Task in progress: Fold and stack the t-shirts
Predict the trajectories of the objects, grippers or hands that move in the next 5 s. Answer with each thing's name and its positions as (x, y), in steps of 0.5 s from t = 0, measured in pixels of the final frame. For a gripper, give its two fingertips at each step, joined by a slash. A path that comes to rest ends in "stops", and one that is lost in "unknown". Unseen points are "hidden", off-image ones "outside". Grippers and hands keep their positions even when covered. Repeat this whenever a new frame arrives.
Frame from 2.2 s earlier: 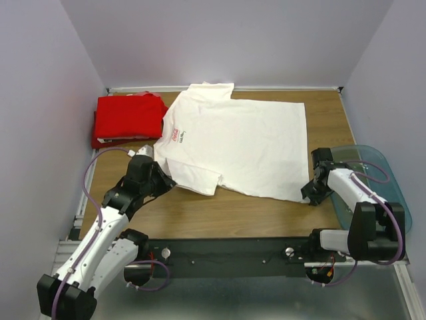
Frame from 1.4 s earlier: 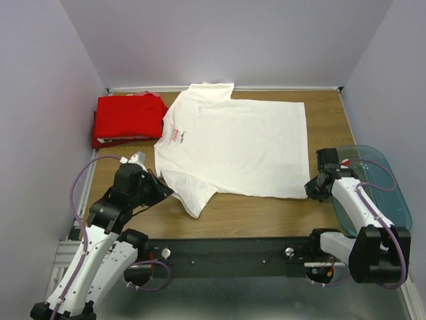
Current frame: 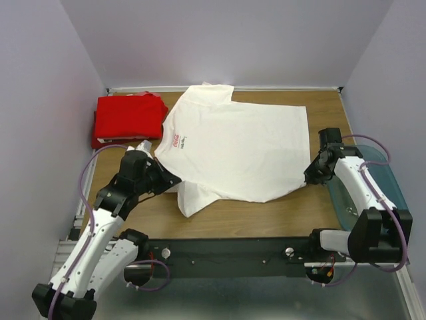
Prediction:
white t-shirt: (232, 149) (233, 143) (233, 140) (233, 137) (233, 135) (233, 134) (233, 133) (233, 132) (233, 132) (233, 133) (234, 137)
robot's left gripper: (181, 179)/(181, 179) (189, 146)/(189, 146) (182, 131)/(182, 131) (182, 119)/(182, 119) (179, 112)/(179, 112) (181, 110)/(181, 110) (181, 105)/(181, 105) (178, 96)/(190, 88) (184, 135)/(197, 129) (185, 157)/(198, 151) (184, 163)/(197, 158)
robot's right gripper: (307, 181)/(307, 181) (305, 173)/(305, 173) (307, 165)/(307, 165) (310, 164)/(310, 164) (310, 158)/(310, 158) (309, 157)/(309, 157) (309, 155)/(309, 155) (305, 135)/(313, 141) (279, 136)/(289, 141) (269, 160)/(279, 165) (271, 168)/(281, 173)

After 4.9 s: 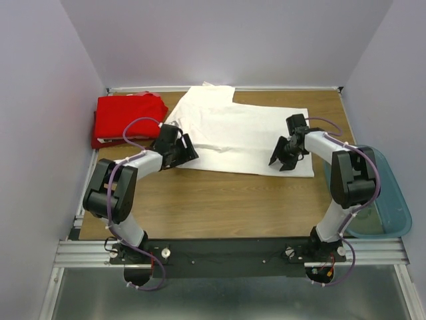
white t-shirt: (234, 135) (236, 146) (237, 149) (237, 149) (237, 149) (237, 149) (237, 149) (237, 149) (237, 149) (237, 150) (238, 161)
robot's left gripper: (183, 161)/(197, 156) (182, 175)/(196, 169) (185, 158)/(198, 152) (187, 158)/(197, 154) (194, 155)/(194, 155) (207, 139)/(207, 139) (215, 134)/(215, 134) (220, 130)/(227, 129) (202, 142)/(212, 139) (196, 165)/(206, 163) (197, 181)/(208, 179)
robot's right gripper: (270, 165)/(280, 170) (274, 177)/(284, 183) (277, 172)/(287, 178) (277, 172)/(288, 179) (277, 173)/(288, 179) (277, 173)/(288, 179) (277, 174)/(288, 181) (277, 176)/(288, 182) (275, 164)/(286, 170) (270, 171)/(280, 176) (269, 186)/(279, 192)

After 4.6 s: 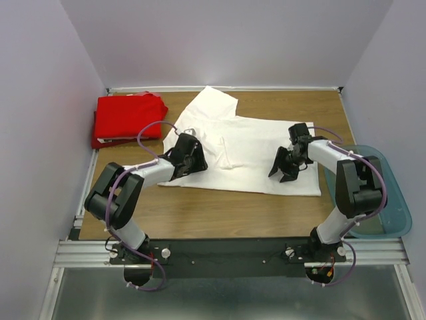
white t-shirt: (238, 150) (238, 163) (239, 172) (239, 175) (238, 177) (238, 179) (233, 180) (225, 181) stops
robot's left gripper: (197, 167)/(207, 165) (197, 184)/(207, 181) (196, 192)/(207, 190) (220, 167)/(231, 166) (213, 178)/(224, 177) (210, 182)/(221, 180) (206, 183)/(216, 181) (196, 183)/(207, 180) (204, 132)/(217, 130) (207, 110)/(219, 108) (191, 109)/(202, 106)
robot's right gripper: (270, 175)/(280, 181) (269, 190)/(280, 196) (274, 200)/(285, 207) (270, 181)/(281, 186) (272, 193)/(283, 198) (271, 194)/(282, 199) (262, 192)/(274, 196) (256, 193)/(267, 197) (267, 154)/(278, 160) (294, 142)/(304, 148) (296, 145)/(304, 151)

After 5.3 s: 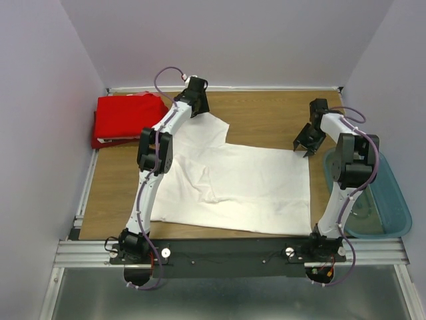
white t-shirt: (224, 181) (224, 181) (224, 181) (225, 181) (226, 180) (227, 179) (228, 171) (230, 161) (229, 164) (228, 170) (229, 175)
robot's left gripper: (191, 112)/(202, 109) (187, 111)/(198, 109) (190, 110)/(196, 108) (198, 108)/(198, 108) (199, 108)/(199, 108) (196, 103)/(196, 103) (200, 96)/(200, 96) (195, 81)/(195, 81) (191, 93)/(191, 93) (179, 122)/(179, 122) (170, 136)/(170, 136)
robot's right gripper: (295, 150)/(304, 156) (296, 151)/(304, 157) (296, 151)/(304, 156) (298, 151)/(306, 156) (302, 151)/(309, 157) (306, 151)/(312, 155) (308, 149)/(308, 149) (307, 134)/(307, 134) (305, 146)/(305, 146) (306, 160)/(306, 160) (308, 167)/(308, 167)

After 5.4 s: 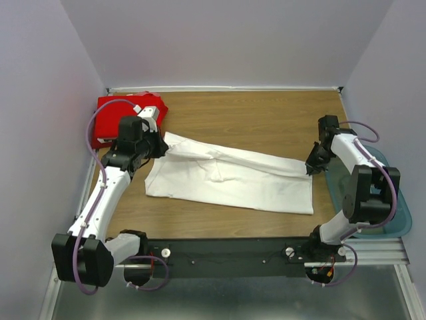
robot's left gripper: (168, 146)/(168, 146) (163, 156)/(169, 155) (173, 130)/(179, 129) (194, 134)/(199, 134) (195, 139)/(200, 139) (191, 151)/(197, 151) (195, 170)/(200, 170) (180, 147)/(188, 147) (179, 154)/(188, 154) (185, 157)/(185, 157) (188, 166)/(188, 166)
robot's right gripper: (309, 174)/(309, 174) (304, 171)/(310, 174) (279, 160)/(285, 162) (282, 174)/(287, 177) (282, 179)/(287, 181) (281, 187)/(287, 190) (281, 187)/(287, 189) (281, 184)/(287, 187) (281, 182)/(286, 185) (280, 181)/(286, 184) (281, 175)/(287, 178)

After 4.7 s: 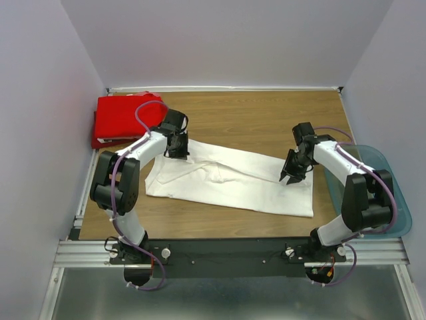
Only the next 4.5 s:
robot's left gripper: (187, 158)/(187, 158) (196, 174)/(196, 174) (202, 186)/(202, 186) (200, 186)/(212, 183) (194, 158)/(205, 157) (180, 165)/(192, 164) (157, 125)/(169, 121) (160, 135)/(171, 131) (165, 139)/(173, 136) (171, 143)/(171, 143)
robot's right gripper: (281, 180)/(286, 183) (282, 176)/(288, 178) (284, 180)/(290, 181) (284, 179)/(291, 181) (287, 177)/(293, 179) (290, 186)/(296, 189) (289, 178)/(296, 181) (290, 173)/(296, 176) (295, 166)/(301, 169) (303, 166)/(309, 169)

